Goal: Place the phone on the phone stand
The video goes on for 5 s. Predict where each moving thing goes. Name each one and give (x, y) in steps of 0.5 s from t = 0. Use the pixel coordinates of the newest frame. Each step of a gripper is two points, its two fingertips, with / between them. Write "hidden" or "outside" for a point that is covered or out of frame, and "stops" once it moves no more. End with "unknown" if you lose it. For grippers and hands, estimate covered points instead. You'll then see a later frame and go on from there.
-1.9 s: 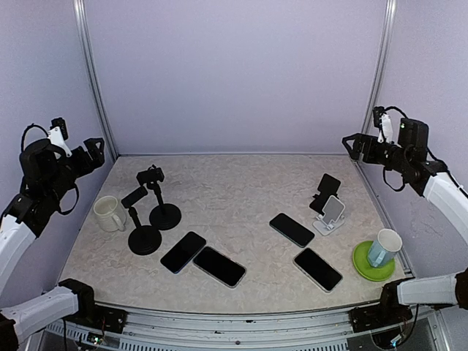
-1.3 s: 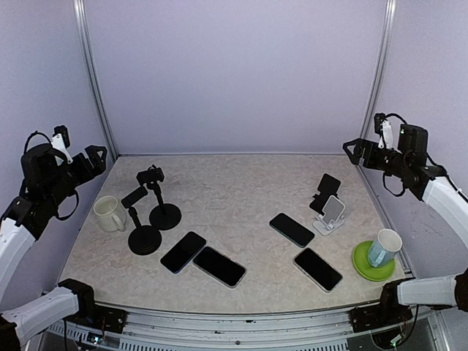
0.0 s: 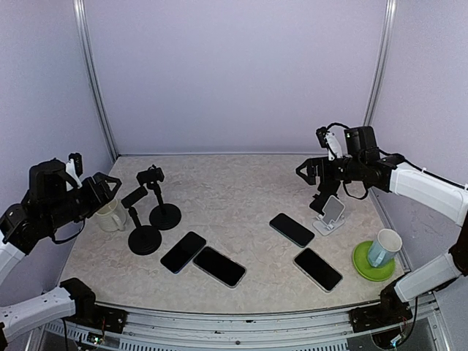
robot's left gripper: (105, 194)/(120, 182) (113, 205)/(127, 195) (117, 206)/(127, 198) (120, 202)/(130, 195) (120, 201)/(128, 195) (122, 203)/(130, 196) (122, 203)/(130, 197) (123, 203)/(132, 196) (127, 202)/(134, 197) (125, 203)/(130, 200) (126, 203)/(130, 201)
robot's right gripper: (297, 171)/(319, 167) (297, 171)/(319, 167) (297, 171)/(319, 168) (289, 176)/(311, 171) (268, 193)/(290, 181) (258, 205)/(278, 189) (244, 218)/(262, 197) (234, 232)/(251, 209) (235, 232)/(252, 207) (238, 233)/(255, 208) (241, 231)/(258, 206)

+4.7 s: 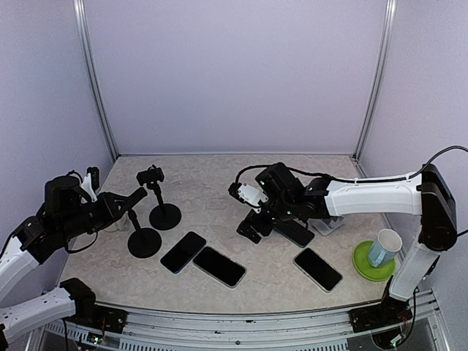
black round-base phone stand with flat clamp: (140, 225) (148, 225) (156, 225) (178, 222) (199, 209) (217, 198) (225, 196) stops
robot's left gripper: (126, 203)/(130, 200) (126, 200)/(130, 198) (138, 200)/(142, 198) (166, 198)/(170, 197) (189, 183)/(193, 183) (206, 169)/(209, 169) (216, 166)/(218, 167) (220, 168)/(222, 168) (220, 162)/(224, 162) (215, 152)/(224, 152) (204, 131)/(214, 133)
robot's right gripper: (238, 232)/(255, 208) (242, 228)/(260, 203) (246, 216)/(267, 191) (254, 211)/(277, 188) (262, 207)/(286, 186) (269, 207)/(294, 186) (270, 205)/(296, 185) (270, 206)/(296, 187) (270, 207)/(296, 188) (271, 208)/(296, 188) (270, 215)/(295, 195)

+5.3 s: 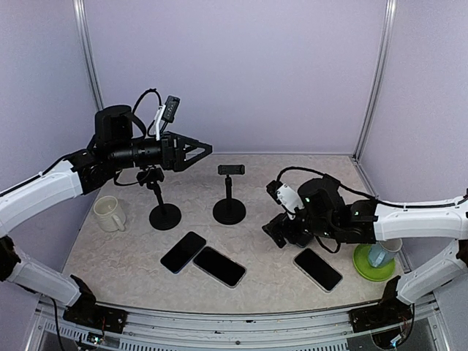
robot's left gripper: (198, 143)/(211, 148) (180, 168)/(195, 174) (164, 185)/(183, 187) (152, 203)/(172, 201) (153, 229)/(178, 231) (157, 244)/(182, 251) (165, 249)/(189, 256) (171, 249)/(195, 257) (166, 249)/(191, 256) (163, 256)/(189, 265) (167, 253)/(192, 263)
robot's right gripper: (263, 229)/(286, 206) (251, 258)/(271, 232) (233, 276)/(250, 249) (223, 281)/(240, 254) (229, 279)/(246, 251) (236, 272)/(254, 244) (235, 278)/(252, 249) (238, 277)/(255, 249) (240, 276)/(258, 247) (242, 276)/(260, 247) (246, 275)/(264, 246)

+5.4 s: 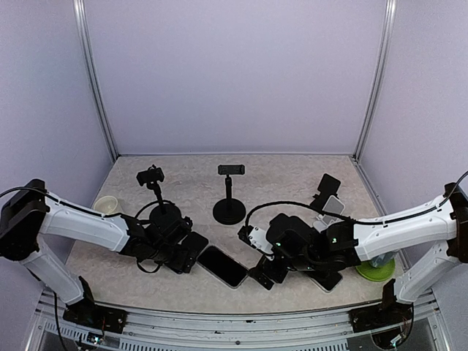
black phone with blue edge: (186, 253) (185, 254) (184, 256) (189, 256) (195, 257) stops
robot's left gripper: (171, 253)/(194, 263) (176, 253)/(195, 261) (173, 255)/(192, 263) (173, 255)/(192, 263) (183, 252)/(202, 263) (199, 245)/(220, 259) (177, 242)/(204, 254) (181, 248)/(204, 262) (186, 250)/(208, 264) (191, 249)/(211, 263) (192, 250)/(209, 260)
robot's right gripper: (247, 274)/(266, 245) (247, 272)/(266, 243) (246, 271)/(265, 243) (243, 272)/(262, 244) (238, 258)/(258, 237) (238, 249)/(260, 235) (237, 250)/(258, 236) stops

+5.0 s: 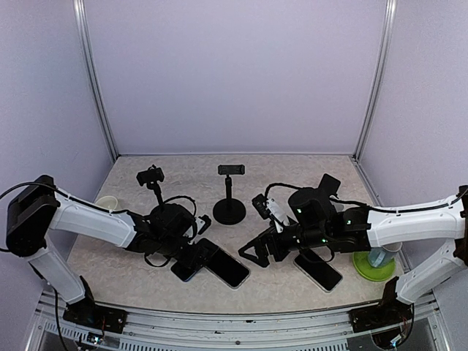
black phone with blue edge: (195, 260) (197, 254) (207, 252) (215, 248) (220, 245) (224, 247) (227, 248) (230, 248) (235, 247) (241, 244) (250, 241)
robot's left gripper: (192, 249)/(209, 260) (193, 243)/(211, 255) (204, 240)/(223, 254) (213, 234)/(232, 249) (219, 231)/(239, 246) (224, 233)/(244, 249) (226, 233)/(246, 249) (226, 232)/(247, 249) (224, 224)/(252, 246) (207, 208)/(238, 225) (207, 217)/(232, 237)
robot's right gripper: (240, 252)/(260, 238) (232, 249)/(253, 236) (228, 250)/(250, 240) (234, 238)/(252, 234) (231, 237)/(245, 235) (226, 237)/(236, 236) (225, 238)/(231, 238) (227, 237)/(228, 237) (231, 238)/(232, 238) (240, 234)/(241, 233) (247, 237)/(248, 235)

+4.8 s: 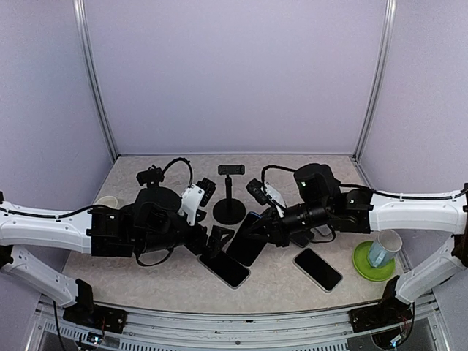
black phone with blue edge: (247, 239) (255, 244) (258, 249) (258, 251) (258, 249) (254, 245) (249, 241) (249, 240) (259, 234) (269, 221) (276, 212)
robot's left gripper: (206, 215)/(233, 233) (217, 226)/(232, 248) (238, 251)/(242, 267) (247, 265)/(247, 266) (246, 264)/(247, 265) (243, 256)/(243, 257) (240, 256)/(240, 257) (236, 243)/(239, 259) (216, 218)/(227, 245) (192, 194)/(212, 206) (190, 183)/(210, 186)
robot's right gripper: (244, 234)/(245, 232) (255, 240)/(254, 237) (255, 246)/(254, 243) (253, 248)/(253, 245) (255, 252)/(251, 234) (254, 239)/(250, 222) (245, 234)/(243, 230) (243, 233)/(242, 231) (257, 219)/(256, 217) (270, 202)/(270, 201) (274, 200)/(274, 199)

